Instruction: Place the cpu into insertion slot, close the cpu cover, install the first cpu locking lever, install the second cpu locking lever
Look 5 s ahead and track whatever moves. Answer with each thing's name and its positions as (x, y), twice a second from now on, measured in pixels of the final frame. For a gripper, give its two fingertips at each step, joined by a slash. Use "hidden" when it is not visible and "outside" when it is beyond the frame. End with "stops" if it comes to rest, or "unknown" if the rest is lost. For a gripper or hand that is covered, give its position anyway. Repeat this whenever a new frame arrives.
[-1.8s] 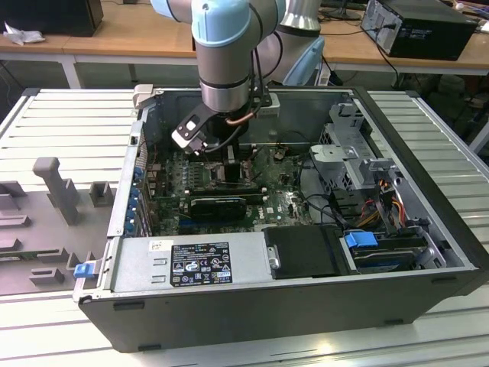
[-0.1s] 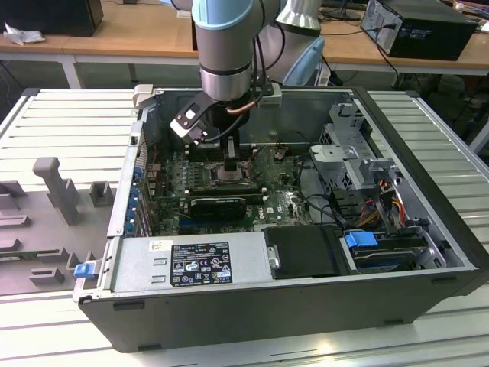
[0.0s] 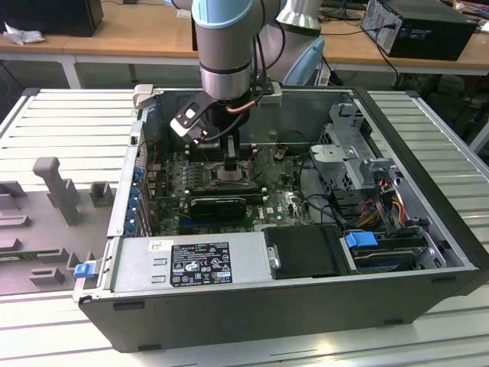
gripper: (230, 177)/(230, 177) (231, 173)/(231, 173) (232, 174)/(232, 174) (232, 173)/(232, 173) (232, 172)/(232, 172) (232, 172)/(232, 172) (232, 171)/(232, 171) (232, 170)/(232, 170) (232, 168)/(232, 167) stops

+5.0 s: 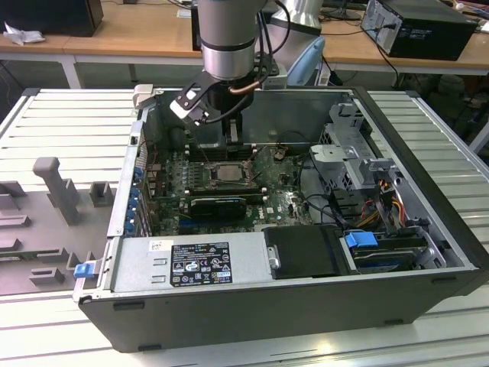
gripper: (232, 166)/(232, 166) (232, 165)/(232, 165) (232, 163)/(232, 163) (233, 162)/(233, 162) (233, 160)/(233, 160) (233, 159)/(233, 159) (233, 157)/(233, 157) stops

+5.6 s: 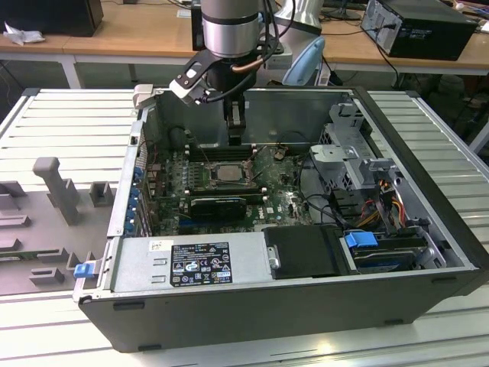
gripper: (234, 153)/(234, 153) (234, 152)/(234, 152) (234, 151)/(234, 151) (234, 149)/(234, 149) (240, 147)/(240, 147) (249, 147)/(249, 147) (253, 147)/(253, 147) (257, 147)/(257, 147) (260, 147)/(260, 147) (262, 147)/(262, 147) (263, 151)/(263, 150)

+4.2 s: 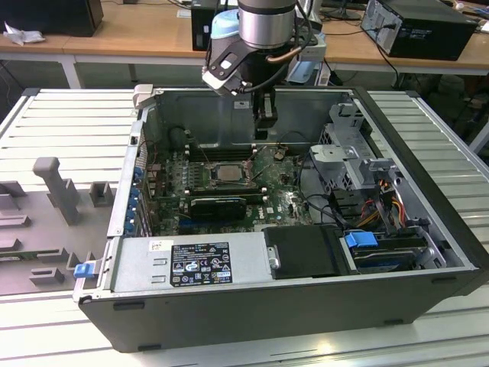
gripper: (261, 147)/(261, 147) (262, 149)/(262, 148) (265, 151)/(265, 151) (268, 156)/(268, 156) (277, 159)/(277, 158) (279, 161)/(279, 161) (278, 164)/(278, 164) (274, 164)/(274, 164) (271, 165)/(271, 164) (268, 165)/(268, 164) (267, 165)/(267, 164)

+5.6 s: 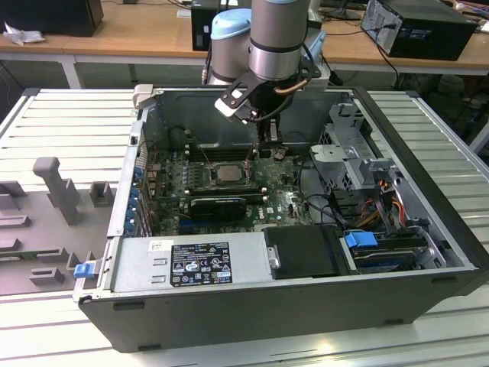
metal CPU socket cover: (250, 160) (249, 160) (247, 160) (243, 162) (238, 166) (232, 170) stops
gripper: (264, 165)/(264, 165) (262, 165)/(262, 165) (259, 165)/(259, 165) (256, 165)/(256, 165) (254, 165)/(254, 165) (250, 165)/(250, 165) (246, 167)/(246, 167) (239, 172)/(239, 172) (226, 176)/(226, 176) (224, 179)/(224, 179) (224, 182)/(224, 182)

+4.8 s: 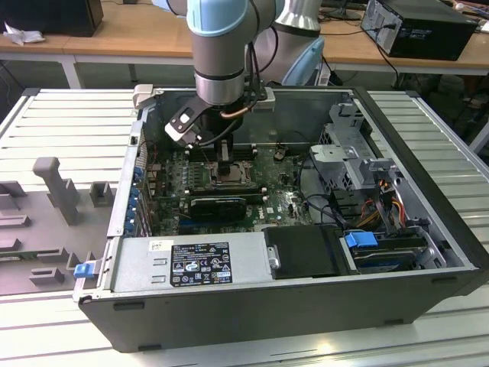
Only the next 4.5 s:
gripper: (224, 181)/(224, 181) (225, 183)/(225, 183) (227, 178)/(227, 178) (230, 177)/(230, 177) (231, 177)/(231, 177) (231, 177)/(231, 177) (231, 174)/(231, 173) (232, 170)/(232, 170) (232, 161)/(232, 161) (233, 155)/(233, 155)

